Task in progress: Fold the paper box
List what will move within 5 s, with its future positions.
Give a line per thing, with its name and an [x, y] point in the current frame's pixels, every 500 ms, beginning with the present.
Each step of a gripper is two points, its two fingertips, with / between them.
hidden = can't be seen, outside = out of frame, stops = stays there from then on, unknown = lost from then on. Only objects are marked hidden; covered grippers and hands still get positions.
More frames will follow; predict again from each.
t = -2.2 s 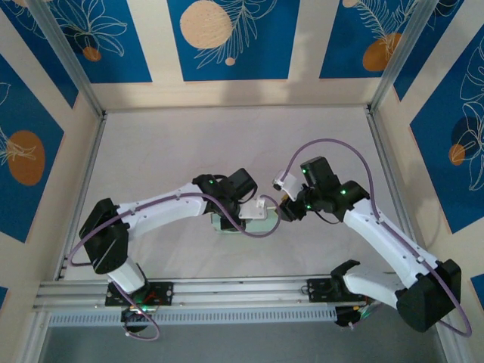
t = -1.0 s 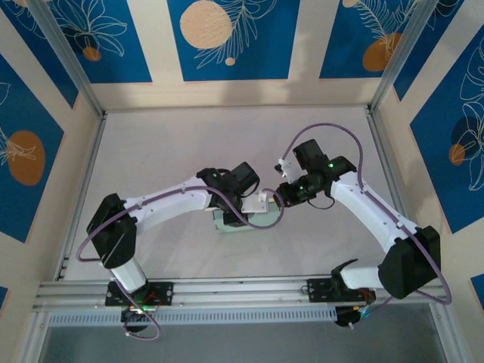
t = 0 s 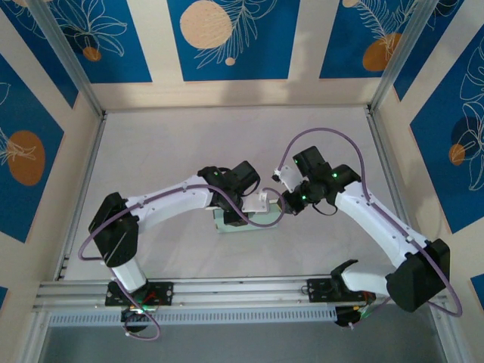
robot's left gripper: [242, 212]/[243, 220] [242, 213]/[242, 220] [241, 213]/[241, 220] [240, 209]/[241, 220] [231, 190]/[238, 206] [202, 197]/[211, 208] [204, 208]/[209, 213] [205, 207]/[210, 212] [202, 202]/[209, 209] [208, 205]/[208, 205] [210, 206]/[210, 206]

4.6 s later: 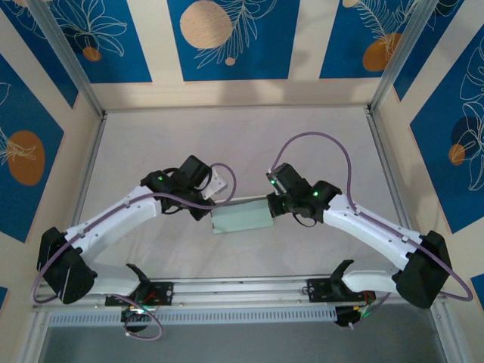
robot's left gripper: [208, 205]/[208, 205] [210, 205]/[210, 206] [211, 204]/[211, 204] [214, 207]/[214, 207] [217, 206]/[217, 206] [218, 203]/[218, 203] [216, 207]/[216, 207] [215, 207]/[215, 207] [214, 211]/[214, 211] stops

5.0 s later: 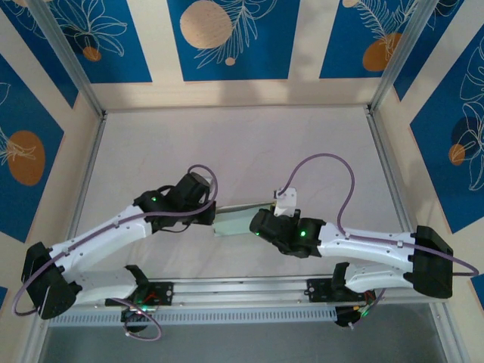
robot's left gripper: [213, 213]/[213, 213] [212, 212]/[212, 212] [212, 209]/[212, 209] [212, 209]/[212, 209] [213, 209]/[213, 209] [213, 209]/[213, 209] [212, 209]/[212, 209] [212, 209]/[212, 209] [209, 210]/[211, 210] [203, 207]/[209, 209] [208, 214]/[213, 215]
robot's right gripper: [278, 206]/[278, 206] [277, 207]/[279, 207] [275, 214]/[293, 212] [283, 209]/[293, 210] [276, 208]/[287, 217] [272, 201]/[283, 220] [265, 205]/[275, 222] [265, 207]/[272, 219] stops

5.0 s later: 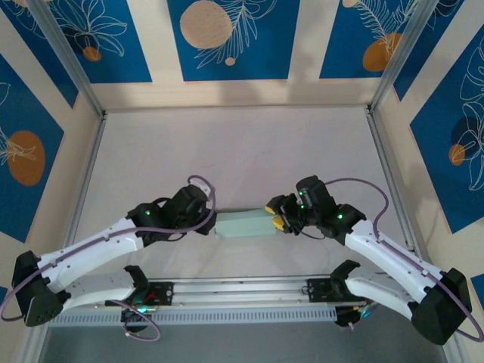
robot's left gripper: [208, 214]/[213, 215] [211, 215]/[214, 216] [213, 211]/[213, 211] [205, 207]/[214, 211] [199, 208]/[214, 205] [209, 207]/[217, 203] [210, 211]/[215, 209] stops
robot's right gripper: [268, 208]/[274, 219] [268, 208]/[274, 219] [268, 208]/[274, 218] [268, 208]/[274, 218] [268, 209]/[274, 219] [268, 208]/[274, 218] [268, 211]/[274, 220] [270, 209]/[281, 222] [280, 203]/[291, 210] [275, 210]/[286, 215] [275, 211]/[281, 215]

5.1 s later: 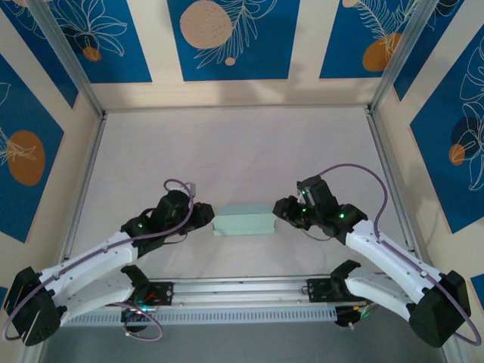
mint green paper box: [244, 220] [241, 224] [238, 229] [235, 227] [235, 226] [237, 224] stops
robot's left gripper: [210, 213]/[213, 212] [210, 218]/[210, 218] [205, 234]/[205, 234] [193, 242]/[203, 243] [196, 223]/[208, 222] [209, 221]/[216, 220] [212, 218]/[218, 217] [204, 222]/[216, 220] [179, 171]/[207, 177] [141, 188]/[168, 192] [144, 182]/[170, 183]
robot's right gripper: [274, 211]/[281, 215] [273, 221]/[275, 221] [273, 239]/[275, 239] [281, 247]/[290, 247] [260, 227]/[275, 230] [256, 221]/[266, 223] [260, 218]/[270, 220] [259, 218]/[274, 221] [274, 175]/[300, 174] [302, 181]/[329, 177] [311, 173]/[336, 172]

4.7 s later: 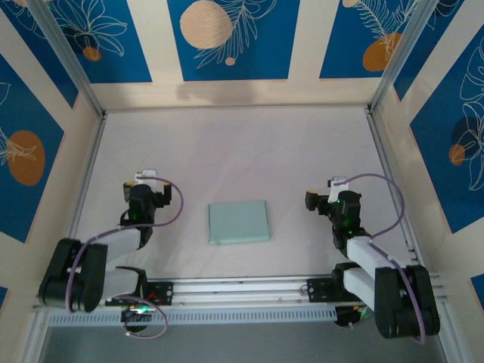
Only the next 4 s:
robot's left gripper: [135, 183]/[163, 183] [148, 168]/[174, 171] stops
robot's right gripper: [311, 191]/[338, 190] [301, 174]/[325, 171] [305, 167]/[328, 166] stops

